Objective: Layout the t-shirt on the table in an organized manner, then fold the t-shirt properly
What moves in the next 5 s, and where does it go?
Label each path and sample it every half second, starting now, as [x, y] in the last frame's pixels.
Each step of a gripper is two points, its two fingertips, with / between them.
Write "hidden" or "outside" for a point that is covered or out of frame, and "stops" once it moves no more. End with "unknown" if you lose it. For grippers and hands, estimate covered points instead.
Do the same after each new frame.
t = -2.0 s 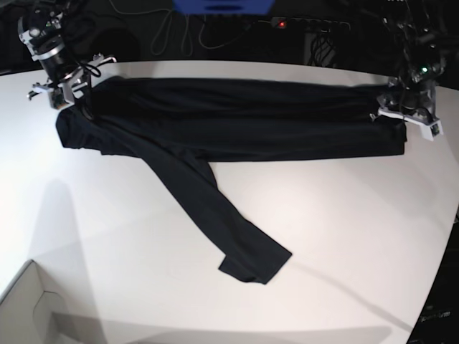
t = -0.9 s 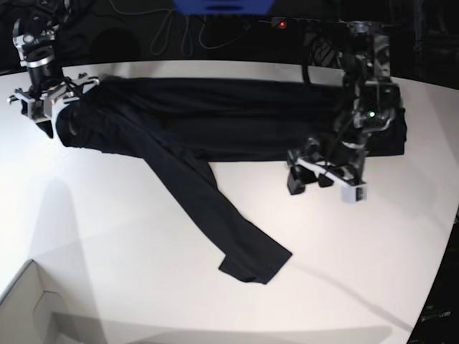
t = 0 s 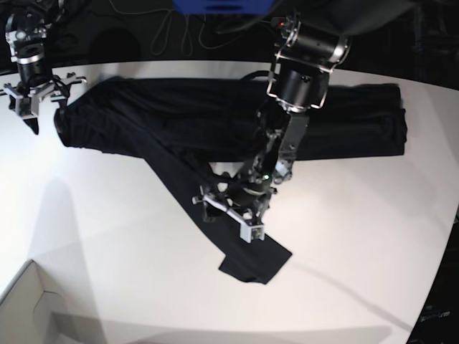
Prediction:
black long-sleeved t-shirt: [225, 139] [226, 138] [231, 134] [238, 130] stops
robot's left gripper: [232, 206]/[207, 209] [223, 206]/[222, 206] [265, 211]/[264, 211] [314, 173]/[314, 174] [331, 134]/[331, 134] [334, 133]/[332, 133] [341, 127]/[324, 135] [344, 203]/[329, 214] [311, 211]/[294, 218] [295, 210]/[286, 212] [310, 209]/[310, 209]
robot's right gripper: [58, 127]/[37, 129] [59, 128]/[38, 130] [71, 129]/[50, 132] [91, 129]/[69, 133] [105, 127]/[83, 132] [107, 127]/[86, 132] [111, 127]/[90, 131] [108, 127]/[87, 132] [107, 124]/[86, 130] [108, 133]/[86, 139] [108, 135]/[87, 141]

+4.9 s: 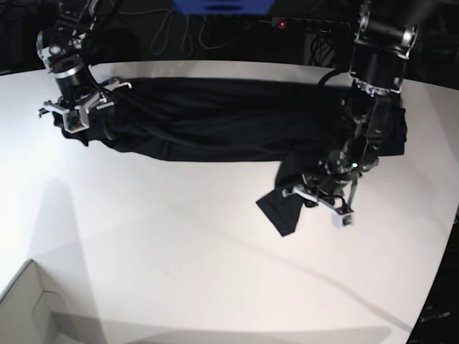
black long-sleeved t-shirt: [239, 128] [235, 123] [233, 121] [232, 120] [232, 120] [232, 120] [232, 120] [232, 120] [233, 121] [239, 124] [246, 126]
robot's left gripper: [305, 205]/[304, 205] [365, 200]/[364, 200] [409, 144]/[409, 144] [401, 126]/[401, 126] [402, 116]/[393, 124] [423, 108]/[408, 128] [419, 113]/[400, 130] [401, 117]/[382, 132] [391, 126]/[375, 135] [386, 139]/[383, 141] [405, 166]/[401, 168]
robot's right gripper: [108, 134]/[87, 140] [109, 134]/[87, 140] [124, 134]/[102, 141] [124, 134]/[102, 141] [128, 132]/[106, 139] [129, 130]/[107, 137] [129, 130]/[107, 137] [129, 131]/[107, 137] [128, 136]/[106, 143] [127, 136]/[105, 143] [122, 128]/[102, 134]

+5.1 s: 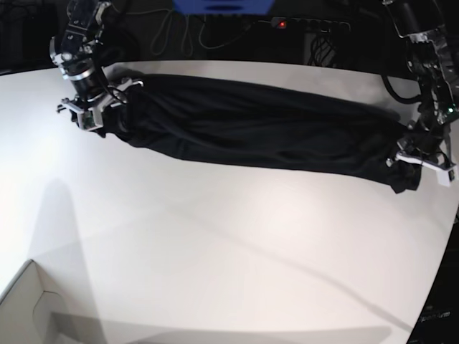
black long-sleeved t-shirt: [247, 127] [231, 126] [221, 124] stops
robot's left gripper: [406, 171]/[403, 173] [366, 174]/[361, 175] [292, 156]/[286, 155] [256, 153]/[251, 151] [255, 152]/[248, 149] [243, 156]/[226, 148] [344, 162]/[327, 161] [394, 147]/[380, 150] [410, 142]/[396, 146] [409, 138]/[395, 143] [409, 138]/[395, 143]
robot's right gripper: [124, 128]/[103, 133] [121, 123]/[102, 127] [121, 121]/[102, 126] [121, 121]/[102, 126] [122, 122]/[102, 127] [122, 122]/[102, 127] [121, 125]/[101, 129] [125, 132]/[100, 137] [111, 119]/[87, 122] [100, 114]/[77, 115] [112, 116]/[88, 117]

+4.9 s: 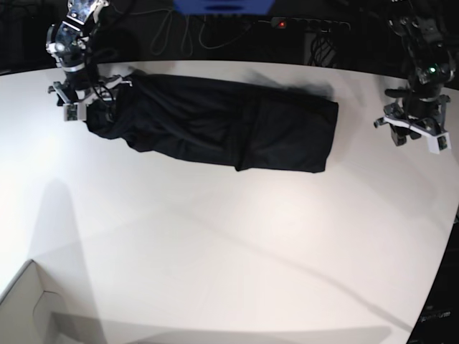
black long-sleeved t-shirt: [218, 124] [223, 124] [227, 124] [232, 126] [231, 132] [222, 143] [222, 143] [221, 143] [224, 143] [227, 143] [229, 143]
robot's left gripper: [409, 138]/[395, 143] [409, 138]/[395, 143] [409, 138]/[395, 143] [408, 139]/[394, 143] [389, 130]/[375, 135] [385, 130]/[372, 134] [386, 129]/[372, 134] [386, 129]/[373, 133] stops
robot's right gripper: [111, 116]/[87, 117] [132, 121]/[108, 124] [140, 125]/[116, 129] [152, 135]/[129, 141] [136, 165]/[133, 166] [104, 171]/[101, 172] [115, 166]/[96, 169] [123, 184]/[98, 186] [130, 176]/[107, 178] [143, 174]/[122, 177] [133, 180]/[130, 181]

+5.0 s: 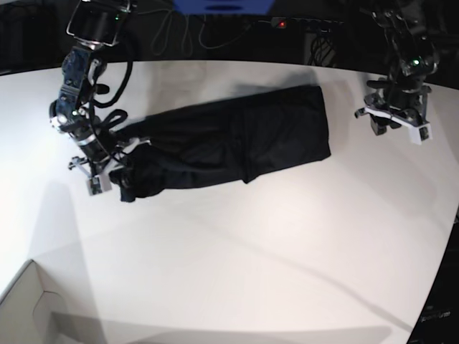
black long-sleeved t-shirt: [229, 143] [250, 141] [269, 141] [285, 136] [298, 127] [303, 125] stops
robot's left gripper: [389, 127]/[375, 132] [404, 112]/[390, 117] [389, 87]/[375, 93] [386, 86]/[372, 92] [386, 87]/[372, 93] [388, 84]/[375, 90] [405, 78]/[392, 85] [425, 74]/[413, 82] [431, 79]/[419, 86] [407, 118]/[396, 124] [354, 140]/[340, 145]
robot's right gripper: [133, 180]/[130, 181] [189, 187]/[186, 189] [260, 172]/[257, 175] [304, 151]/[302, 155] [338, 120]/[337, 124] [351, 96]/[343, 127] [313, 130]/[299, 158] [338, 69]/[334, 98] [333, 87]/[327, 118] [282, 137]/[265, 163] [253, 134]/[234, 158]

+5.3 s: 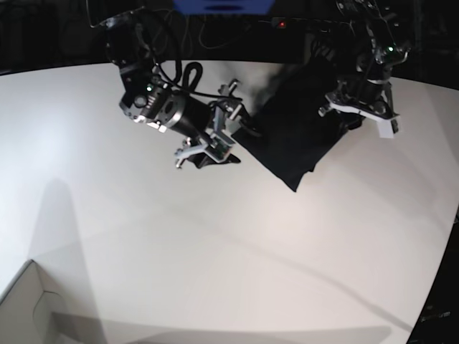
black long-sleeved t-shirt: [303, 124] [302, 123] [302, 123] [315, 119] [314, 118] [313, 116] [316, 117] [310, 125] [297, 138] [291, 141] [289, 142]
robot's left gripper: [348, 128]/[335, 133] [331, 126]/[323, 128] [343, 142]/[342, 142] [357, 119]/[356, 119] [359, 101]/[340, 111] [386, 94]/[365, 106] [388, 58]/[368, 70] [378, 45]/[358, 57] [367, 60]/[346, 71] [349, 81]/[330, 92] [324, 104]/[303, 113]
robot's right gripper: [254, 133]/[236, 157] [255, 134]/[236, 158] [255, 134]/[236, 158] [255, 138]/[237, 162] [261, 139]/[242, 163] [273, 133]/[255, 158] [306, 138]/[306, 139] [303, 153]/[302, 154] [254, 186]/[253, 187] [253, 186]/[252, 187] [245, 154]/[244, 155]

